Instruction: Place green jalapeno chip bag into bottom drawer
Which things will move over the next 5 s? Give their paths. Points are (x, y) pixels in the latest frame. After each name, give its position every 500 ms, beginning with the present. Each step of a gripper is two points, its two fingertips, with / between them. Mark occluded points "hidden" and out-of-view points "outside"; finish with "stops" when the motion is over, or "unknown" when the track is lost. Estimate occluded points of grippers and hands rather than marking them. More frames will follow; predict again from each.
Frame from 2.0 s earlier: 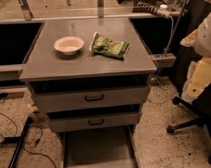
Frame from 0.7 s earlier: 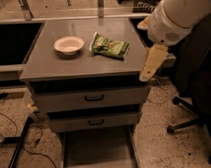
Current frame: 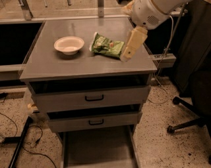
robot gripper: (123, 60)/(122, 10) (119, 55)/(120, 8) (115, 52)/(118, 9) (111, 50)/(118, 12) (106, 48)/(117, 14) (108, 52)/(118, 20) (108, 56)/(119, 28) (107, 57)/(116, 32) (107, 56)/(116, 33) (107, 51)/(111, 39) (108, 47)/(111, 40)

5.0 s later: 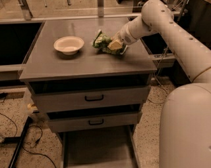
green jalapeno chip bag: (109, 44) (108, 44) (110, 44) (115, 45) (122, 47) (128, 61) (129, 80) (123, 95) (121, 100) (117, 109) (113, 125)
robot gripper: (108, 47)/(111, 40) (109, 46)/(111, 41) (112, 46)/(114, 41) (117, 46)/(119, 41) (125, 48)/(127, 42) (132, 64)/(134, 57) (135, 85)/(137, 76) (129, 99)/(131, 91) (127, 104)/(129, 96) (121, 112)/(123, 105) (117, 128)/(118, 121)

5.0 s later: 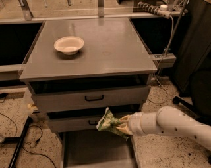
green jalapeno chip bag: (113, 125) (112, 130) (112, 132) (111, 133) (111, 133) (111, 135) (110, 141) (110, 144) (109, 147) (108, 150) (108, 152)
robot gripper: (117, 128)/(118, 121) (116, 133)/(117, 127) (116, 135)/(116, 129) (115, 136)/(115, 130) (114, 136)/(115, 130) (114, 137)/(115, 132) (113, 143)/(113, 138) (112, 146)/(113, 141) (111, 149)/(112, 144) (110, 152)/(111, 147) (110, 154)/(110, 148)

